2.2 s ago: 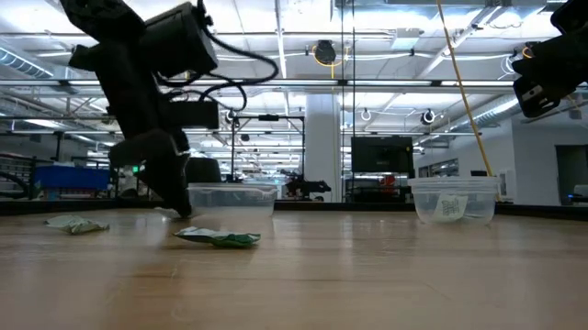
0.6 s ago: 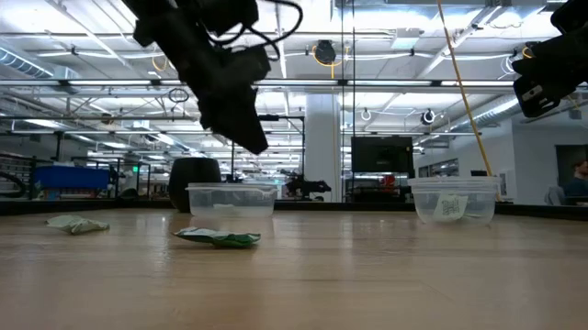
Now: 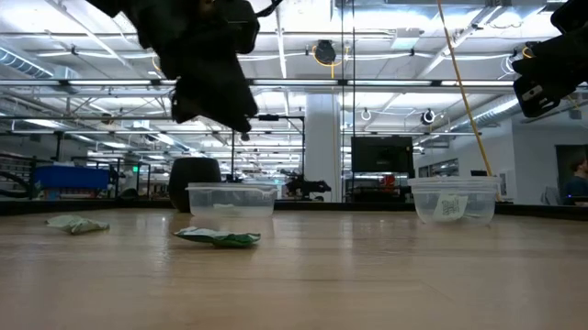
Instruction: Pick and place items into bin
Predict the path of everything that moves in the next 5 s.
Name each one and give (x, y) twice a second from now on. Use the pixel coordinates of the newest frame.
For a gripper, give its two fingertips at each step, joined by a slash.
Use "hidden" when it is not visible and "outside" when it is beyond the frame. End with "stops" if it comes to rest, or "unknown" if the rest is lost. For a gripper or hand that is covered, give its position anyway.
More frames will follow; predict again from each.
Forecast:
green and white packet: (218, 237) (218, 237) (218, 237) (218, 237) (229, 236) (247, 233) (258, 224) (246, 192) (233, 159) (235, 196) (235, 211)
pale green packet: (77, 225) (77, 225) (77, 225) (77, 225) (87, 225) (103, 226) (117, 227) (123, 227) (129, 227) stops
robot's left gripper: (249, 129)/(254, 114) (180, 175)/(191, 156) (179, 187)/(194, 165) (184, 228)/(201, 207) (193, 246)/(212, 221) (185, 247)/(199, 224) (256, 186)/(256, 185) (270, 115)/(270, 114) (229, 151)/(230, 150) (227, 153)/(235, 148) (212, 141)/(221, 127)

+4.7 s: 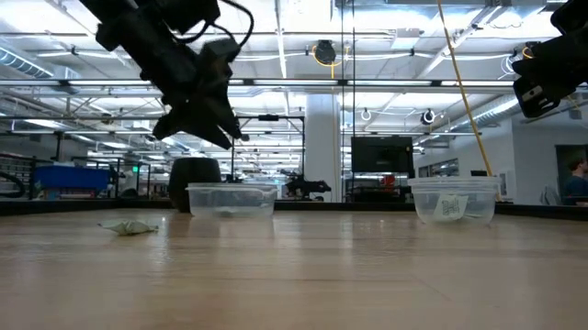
pale green packet: (129, 227) (129, 227) (129, 227) (130, 227) (131, 226) (136, 225) (160, 221) (184, 216) (261, 139) (219, 171) (224, 190)
robot's left gripper: (232, 145)/(241, 136) (194, 137)/(203, 119) (109, 176)/(131, 152) (97, 229)/(123, 203) (112, 228)/(137, 202) (118, 247)/(143, 220) (111, 238)/(116, 233) (178, 207)/(179, 206) (249, 138)/(250, 136) (214, 165)/(214, 164) (218, 158)/(225, 150)

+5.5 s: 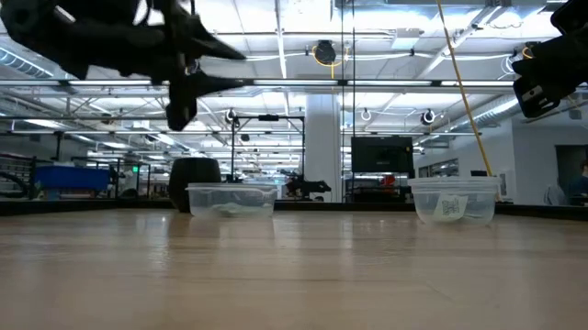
pale green packet: hidden hidden hidden hidden hidden hidden hidden hidden hidden (118, 216) (165, 209)
robot's left gripper: (244, 81)/(244, 57) (150, 58)/(140, 15) outside outside outside outside outside outside outside (176, 207)/(176, 207) (249, 156)/(250, 156)

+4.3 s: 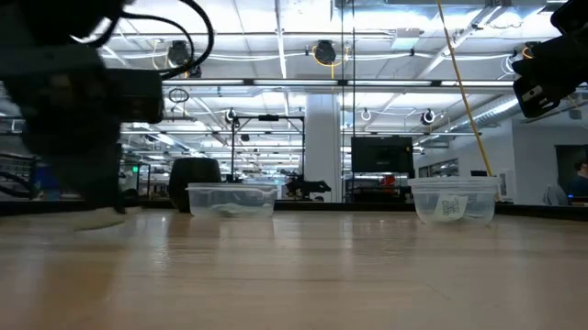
pale green packet: (99, 219) (146, 212) (194, 205) (232, 201) stops
robot's left gripper: (123, 217)/(123, 217) (223, 184)/(225, 183) (249, 157)/(250, 157) (234, 171)/(242, 167) (249, 124)/(250, 122) (191, 15)/(191, 14) outside outside outside outside outside

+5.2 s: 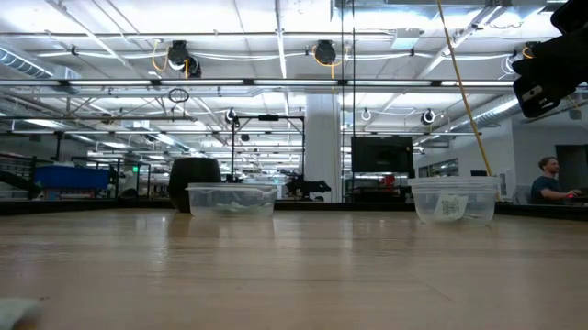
yellowish green packet: (9, 313) (142, 270) (254, 140) (283, 92) (271, 122) (246, 172) (229, 203) stops
robot's left gripper: outside (90, 266)/(87, 268) (235, 138)/(235, 138) (259, 76)/(259, 76) (268, 113)/(268, 113) (237, 165)/(237, 165) (243, 166)/(245, 166) (243, 84)/(242, 83) (155, 73)/(154, 71) (118, 46)/(117, 45) (96, 47)/(92, 45)

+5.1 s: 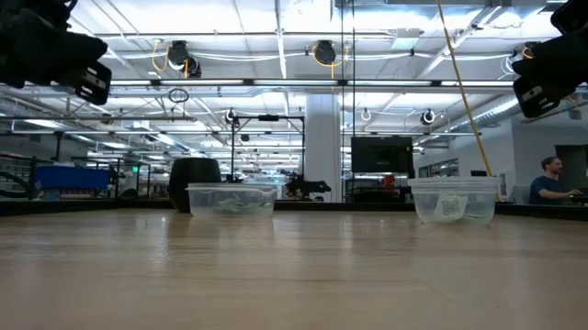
robot's right gripper: (533, 52)/(517, 65) (533, 51)/(517, 65) (541, 54)/(522, 67) (491, 76)/(480, 83) stops

